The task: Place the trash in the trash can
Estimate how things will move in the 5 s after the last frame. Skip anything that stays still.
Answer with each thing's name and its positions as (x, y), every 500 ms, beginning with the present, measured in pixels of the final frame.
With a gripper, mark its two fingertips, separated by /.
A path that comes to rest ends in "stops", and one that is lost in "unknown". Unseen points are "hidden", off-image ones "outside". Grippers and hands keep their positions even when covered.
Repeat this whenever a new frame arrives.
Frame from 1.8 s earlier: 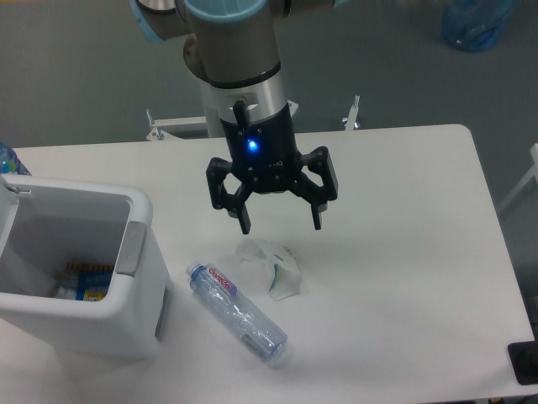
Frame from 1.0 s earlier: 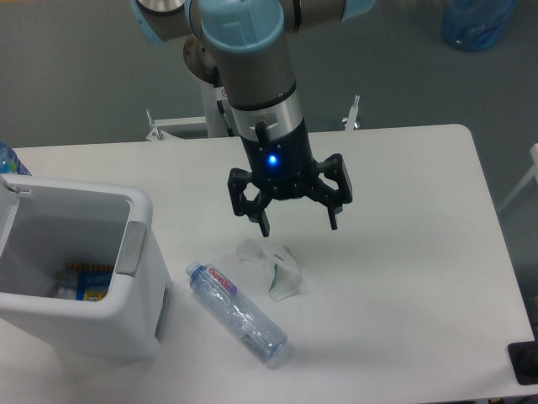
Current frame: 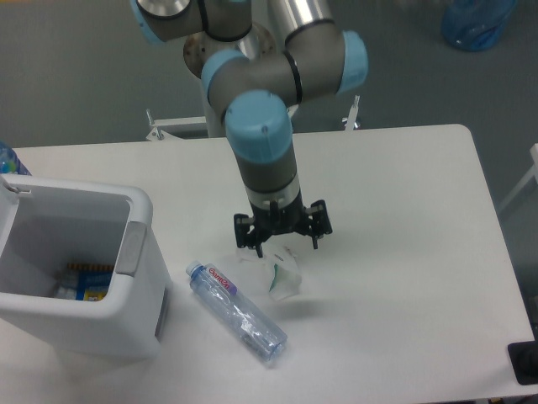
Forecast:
crumpled white plastic wrapper: (274, 267) (274, 267) (277, 266) (276, 258) (280, 257) (261, 250) (161, 223) (100, 224) (90, 261) (94, 276) (97, 277)
gripper: (314, 243)/(264, 251) (304, 251)/(259, 259) (299, 255)/(262, 263) (287, 261)/(283, 261) (307, 253)/(307, 253) (296, 247)/(296, 247) (206, 209)/(206, 209) (99, 211)/(99, 211) (99, 237)/(42, 211) (114, 241)/(44, 210) (209, 263)/(140, 254)

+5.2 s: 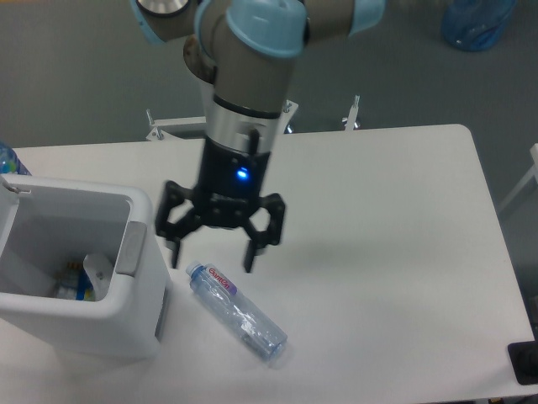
clear plastic water bottle: (239, 313) (239, 313) (239, 313) (239, 313) (239, 313) (239, 313) (237, 312) (239, 309) (246, 301) (246, 301) (253, 306)
gripper: (244, 267)/(178, 263) (315, 281)/(257, 293) (330, 305)/(282, 325) (320, 333)/(275, 355) (302, 341)/(258, 361) (295, 336)/(251, 355) (297, 334)/(255, 353) (290, 337)/(255, 353) (286, 339)/(259, 352) (283, 339)/(259, 350) (285, 343)/(260, 353)

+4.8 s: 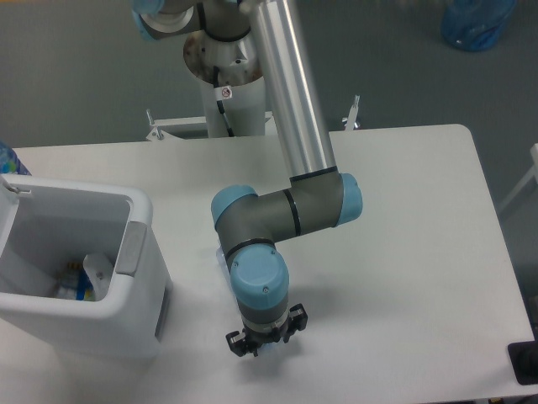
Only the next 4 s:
clear plastic water bottle: (246, 301) (266, 314) (253, 299) (218, 276) (148, 255) (77, 256) (79, 280) (84, 279) (84, 279)
gripper: (283, 340)/(260, 350) (304, 360)/(275, 370) (317, 367)/(280, 378) (259, 320)/(214, 324) (191, 298)/(141, 298) (109, 306)/(56, 303) (93, 317)/(1, 310) (154, 313)/(64, 305) (304, 284)/(225, 285)

